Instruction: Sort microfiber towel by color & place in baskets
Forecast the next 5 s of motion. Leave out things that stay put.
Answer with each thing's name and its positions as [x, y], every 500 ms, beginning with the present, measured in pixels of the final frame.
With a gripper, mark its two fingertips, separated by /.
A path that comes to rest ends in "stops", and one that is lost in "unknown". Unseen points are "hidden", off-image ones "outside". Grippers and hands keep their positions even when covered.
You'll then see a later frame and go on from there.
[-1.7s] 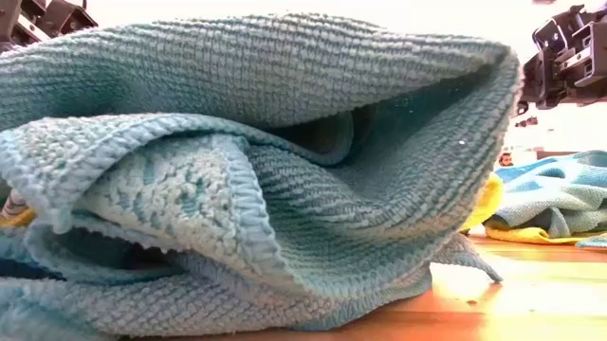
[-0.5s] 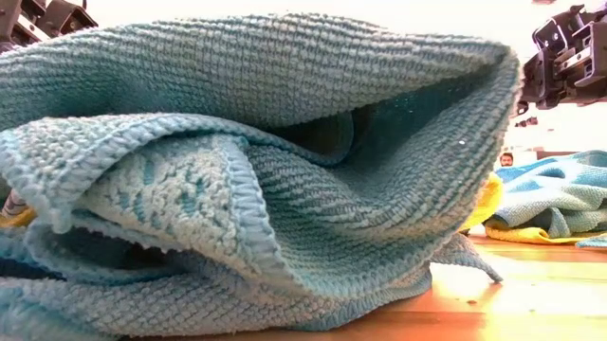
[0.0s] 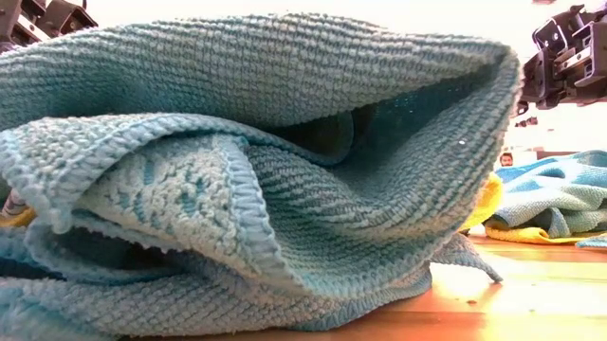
light blue microfiber towel: hidden hidden hidden hidden hidden hidden hidden hidden [289, 47] [213, 19] [117, 40]
robot's left gripper: [144, 58]/[144, 58] [148, 56]/[148, 56] [150, 10]/[150, 10] outside [325, 5]/[326, 3] [332, 108]/[335, 104] [327, 175]/[330, 175] [336, 132]/[336, 132] outside outside outside

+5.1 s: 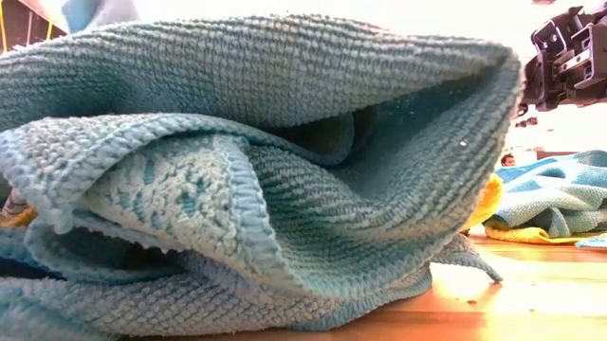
robot's left gripper: outside [102, 76]/[102, 76] [95, 153]/[95, 153] [106, 186]/[106, 186] [112, 187]/[109, 187] [102, 145]/[99, 143] [125, 59]/[129, 51] [141, 49]/[145, 41] [144, 60]/[144, 54] [124, 55]/[121, 47] [115, 59]/[110, 52]
robot's right gripper: [471, 90]/[471, 90] [471, 90]/[471, 90] [471, 90]/[471, 90] [471, 90]/[471, 90] [471, 90]/[471, 90] [471, 90]/[471, 90] [471, 90]/[471, 90] [468, 85]/[468, 85] [444, 36]/[444, 36] [381, 54]/[381, 54] [331, 113]/[331, 113]

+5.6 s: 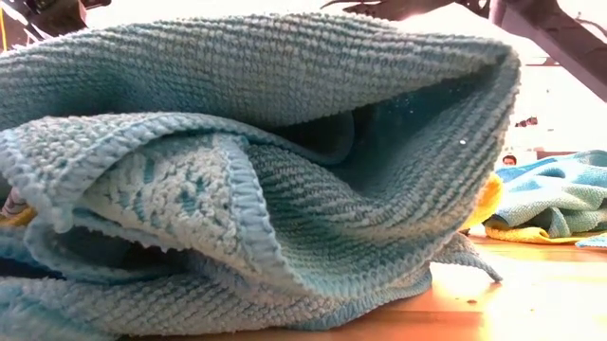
yellow microfiber towel: hidden hidden hidden hidden hidden [477, 5] [486, 107] hidden hidden hidden hidden
robot's right gripper: [324, 164]/[333, 164] [323, 183]/[330, 183] [338, 171]/[339, 171] [361, 75]/[361, 75] [441, 19]/[441, 19] [462, 3]/[462, 3] [465, 56]/[465, 56] [453, 149]/[453, 149] [466, 194]/[466, 194] [468, 217]/[468, 217] [467, 218]/[467, 218]

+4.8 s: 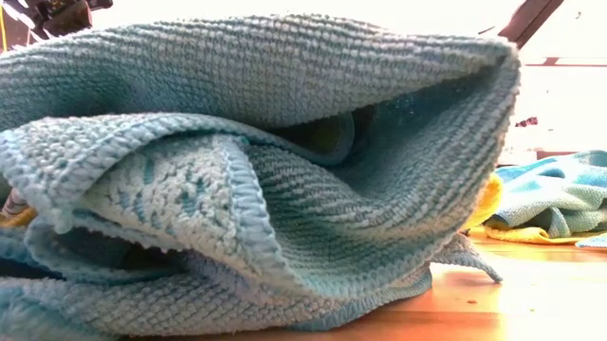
teal microfiber towel: [254, 147] [254, 147] [254, 147] [254, 147] [254, 147] [254, 147] [254, 147] [254, 147] [250, 135] [253, 139] [255, 141]
robot's left gripper: [120, 62]/[118, 56] [120, 62]/[118, 56] [120, 62]/[118, 56] [120, 62]/[118, 56] [120, 62]/[118, 56] [137, 62]/[134, 54] outside outside [226, 64]/[220, 50] [219, 69]/[217, 58] [209, 86]/[208, 82]
robot's right gripper: [468, 218]/[468, 218] [461, 208]/[465, 209] [456, 188]/[469, 191] [470, 150]/[480, 153] [469, 130]/[470, 130] [467, 121]/[467, 121] [472, 118]/[472, 118] [480, 112]/[480, 112] [484, 110]/[484, 110] stops

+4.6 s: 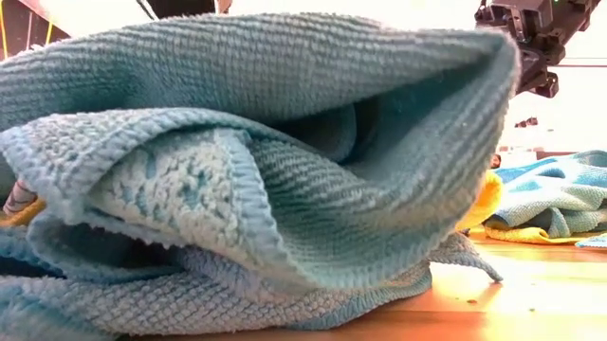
teal microfiber towel: [254, 140] [255, 141] [247, 105] [204, 42] [139, 36] [87, 70] [71, 133] [71, 157] stops
robot's left gripper: [218, 72]/[216, 60] [208, 85]/[208, 84] outside outside outside outside [91, 80]/[91, 80] [96, 145]/[96, 145] [106, 178]/[106, 178] [108, 176]/[104, 176] [125, 119]/[122, 116]
robot's right gripper: [484, 110]/[484, 110] [484, 110]/[484, 110] [484, 110]/[484, 110] [481, 110]/[481, 110] [474, 109]/[474, 109] stops

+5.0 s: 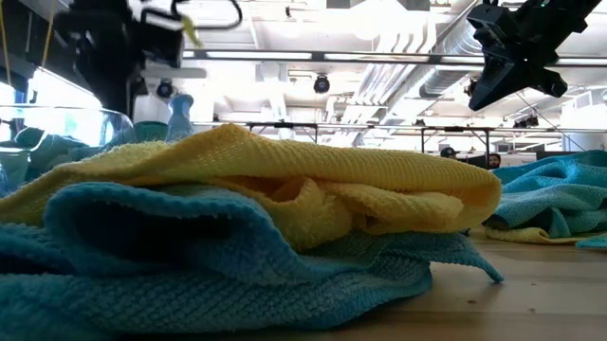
yellow microfiber towel: hidden hidden hidden hidden hidden hidden hidden [491, 96] [453, 98] [480, 127] [483, 165]
robot's left gripper: [125, 119]/[122, 116] [142, 64]/[138, 58] [157, 65]/[153, 60] [156, 64]/[153, 59] [169, 57]/[166, 51] [172, 54]/[170, 48] [167, 58]/[164, 52] [168, 58]/[164, 52] [171, 60]/[168, 55] [177, 68]/[176, 64] [180, 74]/[181, 71]
robot's right gripper: [472, 109]/[472, 109] [457, 76]/[457, 76] [553, 56]/[553, 56] outside outside outside outside outside [445, 17]/[445, 17] [468, 79]/[468, 79] [458, 143]/[458, 143]

